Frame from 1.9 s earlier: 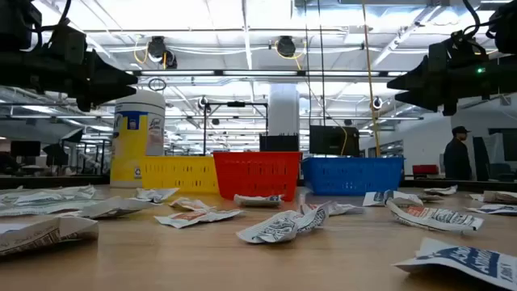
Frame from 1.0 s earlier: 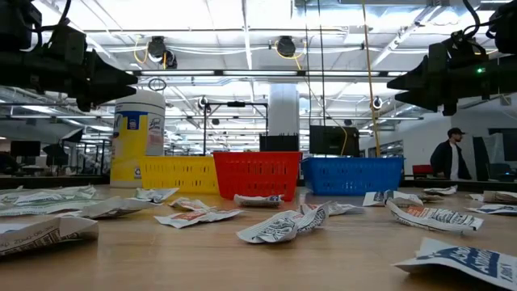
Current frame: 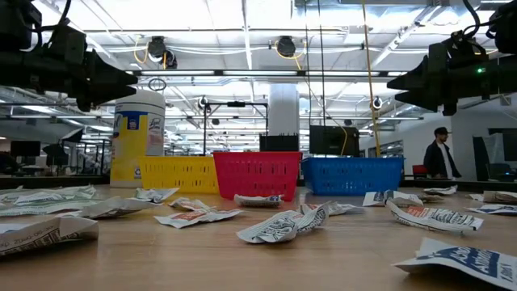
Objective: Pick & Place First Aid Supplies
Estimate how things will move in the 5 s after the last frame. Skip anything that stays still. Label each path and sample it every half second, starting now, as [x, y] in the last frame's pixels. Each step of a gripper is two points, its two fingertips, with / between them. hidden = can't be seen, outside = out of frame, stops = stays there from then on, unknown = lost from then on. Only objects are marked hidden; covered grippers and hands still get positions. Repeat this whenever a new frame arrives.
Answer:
robot's right gripper: [389, 81]/[396, 92] [389, 80]/[396, 92] [388, 80]/[396, 95] [375, 77]/[387, 87] [376, 94]/[392, 99] [379, 112]/[394, 116] [353, 129]/[367, 129] [353, 148]/[368, 147] [348, 174]/[365, 172] [356, 177]/[361, 177] [358, 175]/[359, 175]

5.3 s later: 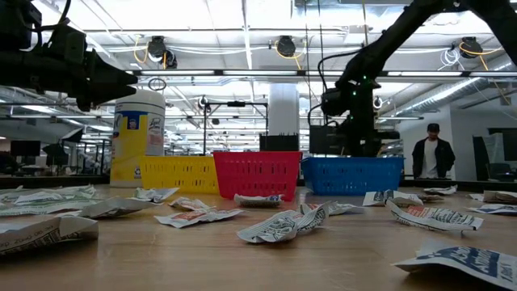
small white medicine packet: hidden hidden hidden hidden hidden [378, 143] [370, 142] [358, 145] [349, 152] [343, 158] hidden
robot's right gripper: [361, 166]/[368, 165] [369, 167]/[384, 166] [365, 175]/[378, 176] [359, 173]/[371, 175] [363, 183]/[368, 183] [366, 154]/[366, 154] [373, 138]/[373, 138] [354, 134]/[354, 134] [345, 142]/[345, 142] [339, 162]/[339, 162] [338, 161]/[340, 160]

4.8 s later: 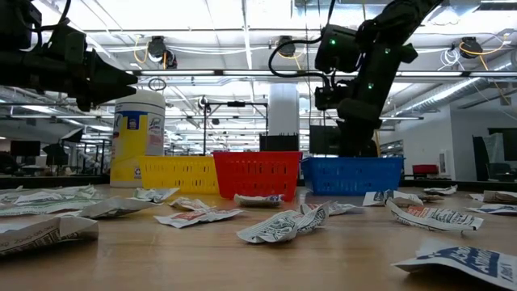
small white medicine packet: hidden hidden hidden hidden hidden hidden hidden hidden [364, 150] [360, 144] [352, 140]
robot's right gripper: [339, 162]/[340, 162] [334, 141]/[336, 141] [333, 130]/[336, 130] [339, 131]/[345, 131] [341, 160]/[349, 159] [344, 182]/[351, 181] [348, 183]/[348, 183] [350, 172]/[350, 172] [366, 145]/[366, 145] [359, 139]/[359, 139] [353, 135]/[353, 135]

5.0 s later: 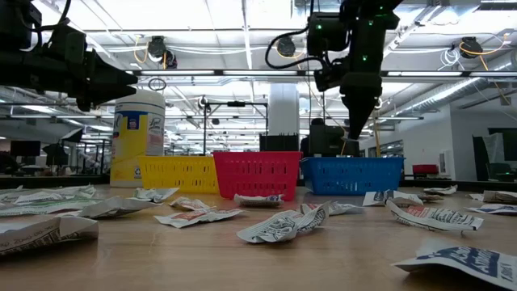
small white medicine packet: [353, 139] [342, 147] hidden hidden hidden hidden hidden hidden hidden hidden hidden
white packet with blue print: [496, 209] [496, 209] [496, 209] [496, 209] [496, 209] [496, 209] [496, 209] [497, 209] [500, 209] [496, 193] [460, 119]
robot's right gripper: [353, 135]/[353, 135] [343, 150]/[343, 150] [346, 167]/[347, 166] [347, 156]/[354, 154] [358, 150]/[375, 149] [367, 147]/[389, 146] [437, 137]/[462, 138] [485, 167]/[512, 168] [489, 208]/[513, 208] [494, 193]/[495, 193] [450, 119]/[450, 119]

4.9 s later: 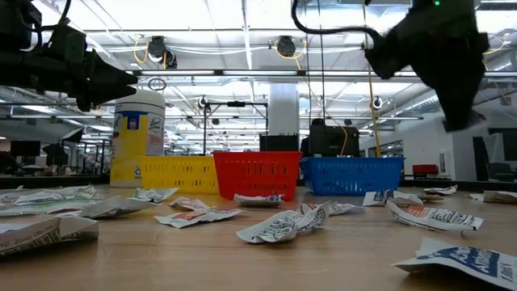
white packet with blue print: [464, 122] [432, 108] [386, 124] hidden hidden hidden hidden hidden hidden hidden hidden
robot's right gripper: [453, 126]/[453, 126] [420, 113]/[420, 114] [380, 127]/[380, 127] [367, 156]/[367, 156] [360, 163]/[362, 163] [354, 154]/[360, 156] [341, 132]/[352, 134] [346, 124]/[360, 127] [395, 95]/[413, 103] outside outside

